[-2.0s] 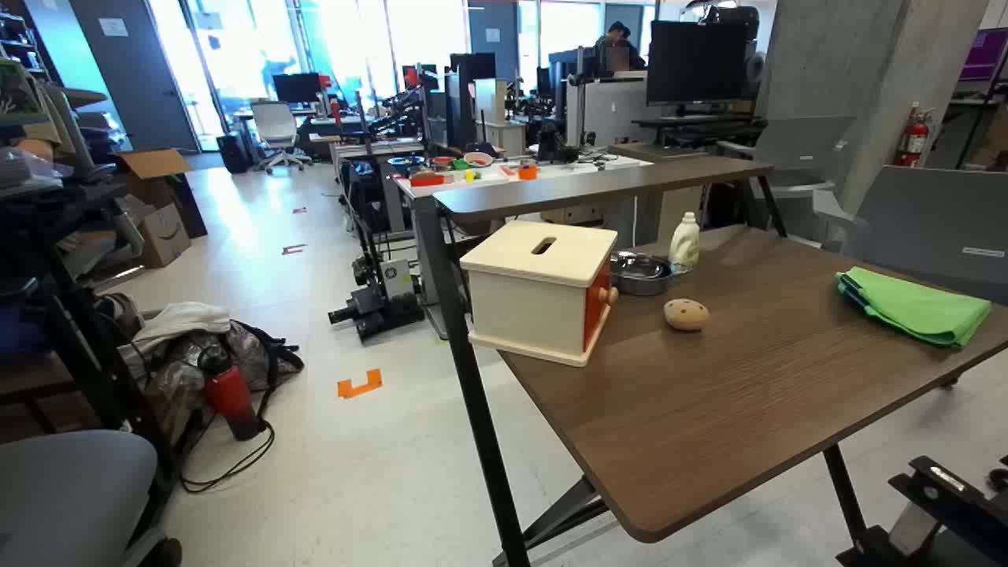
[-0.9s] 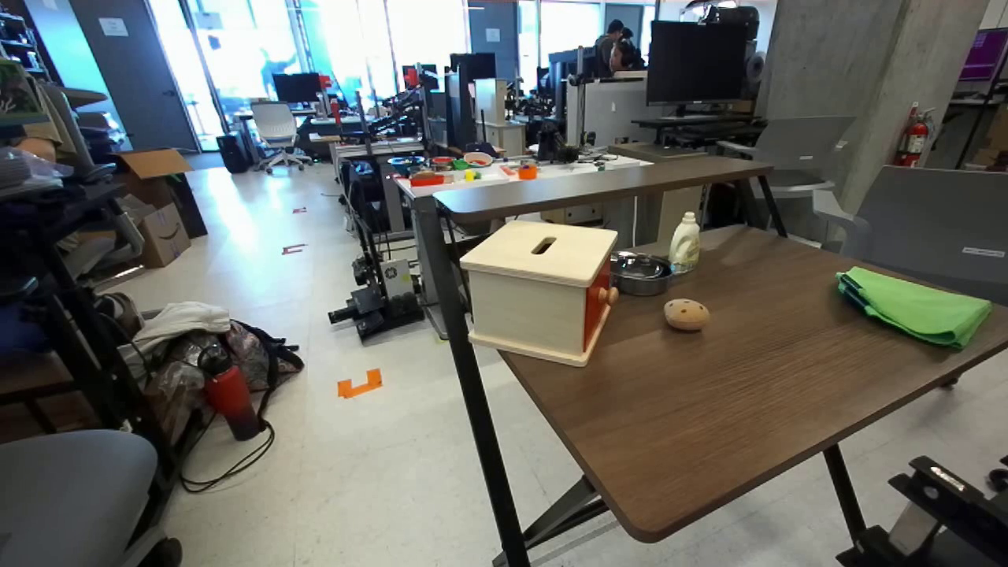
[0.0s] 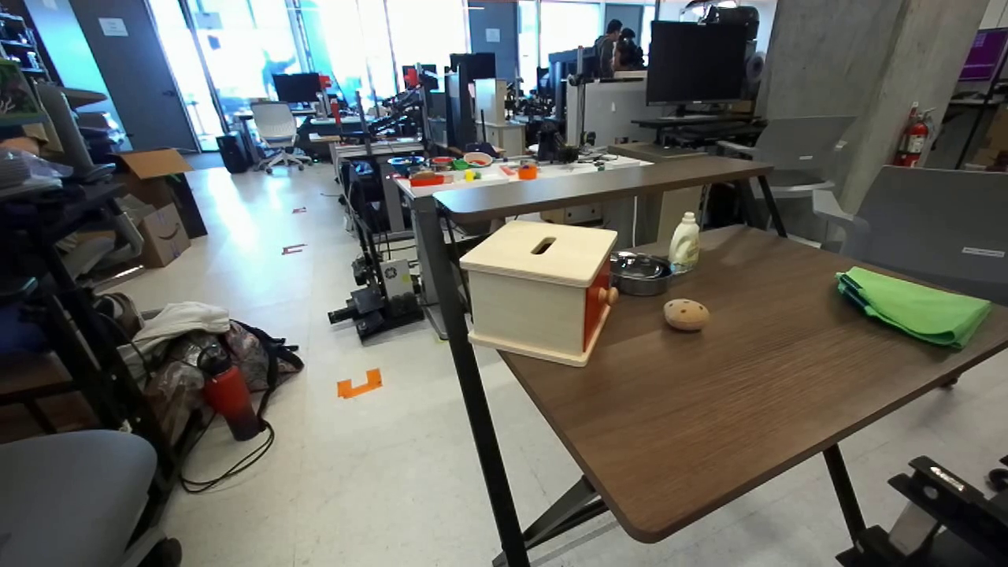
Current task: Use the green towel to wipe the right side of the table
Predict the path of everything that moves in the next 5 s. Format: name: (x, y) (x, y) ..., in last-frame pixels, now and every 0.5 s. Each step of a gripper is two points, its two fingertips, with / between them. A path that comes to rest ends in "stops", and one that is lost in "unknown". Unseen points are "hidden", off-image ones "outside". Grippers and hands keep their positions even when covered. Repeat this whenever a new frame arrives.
green towel: (915, 307) (915, 307) (915, 307) (915, 307) (915, 307) (915, 307) (915, 307) (915, 307) (885, 289) (855, 278) (834, 272)
gripper: outside outside outside (972, 240)/(921, 256) (908, 260)/(866, 267) (912, 285)/(872, 291) (924, 292)/(885, 300) (936, 305)/(899, 316) (902, 286)/(864, 298) (863, 271)/(824, 281) (815, 252)/(778, 260)

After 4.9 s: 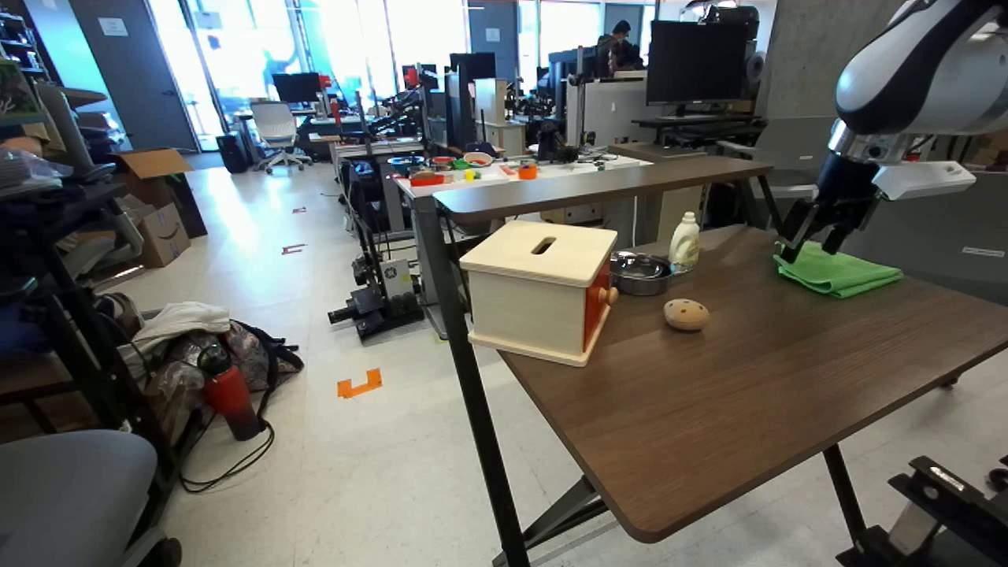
green towel: (833, 271) (836, 276) (839, 280) (874, 296) stops
gripper: (827, 253)/(789, 262) (807, 260)/(770, 269) (826, 271)/(790, 279) (867, 286)/(830, 293) (857, 268)/(815, 273) (832, 261)/(787, 263) (845, 235)/(801, 238) (889, 252)/(848, 258) (936, 300)/(893, 308) (949, 309)/(903, 318) (941, 299)/(894, 308)

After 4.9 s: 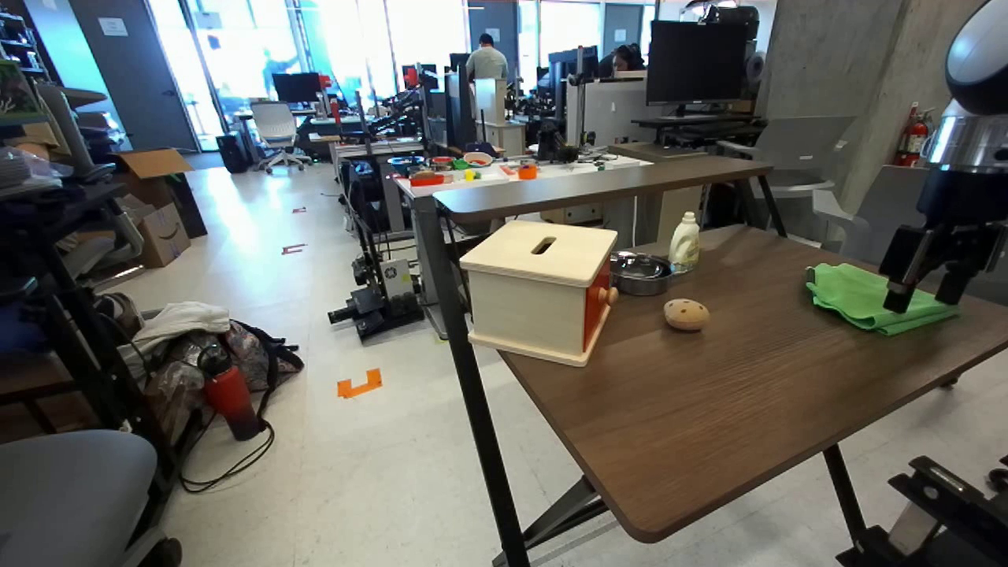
green towel: (877, 299) (877, 299) (869, 294) (849, 283) (825, 268) (796, 257) (790, 263) (818, 284) (849, 298) (823, 279) (796, 261)
gripper: (944, 303)/(896, 312) (937, 294)/(892, 305) (912, 298)/(869, 312) (888, 287)/(845, 300) (860, 277)/(817, 287) (828, 264)/(786, 273) (816, 278)/(778, 288) (851, 305)/(818, 316) (883, 317)/(849, 329) (860, 297)/(819, 306) (828, 280)/(786, 289)

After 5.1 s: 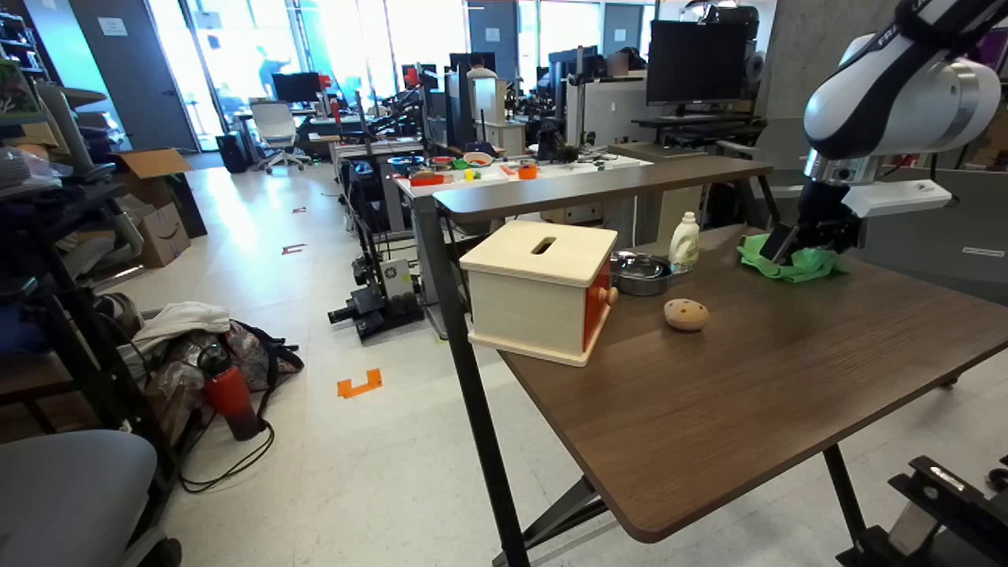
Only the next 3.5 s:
green towel: (789, 258) (762, 267) (754, 288) (776, 316) (819, 335) (867, 330) (883, 313) (856, 299)
gripper: (821, 275)/(779, 284) (792, 280)/(755, 292) (779, 303)/(751, 321) (802, 326)/(784, 351) (848, 336)/(840, 365) (909, 329)/(898, 357) (917, 303)/(894, 326) (853, 284)/(825, 305)

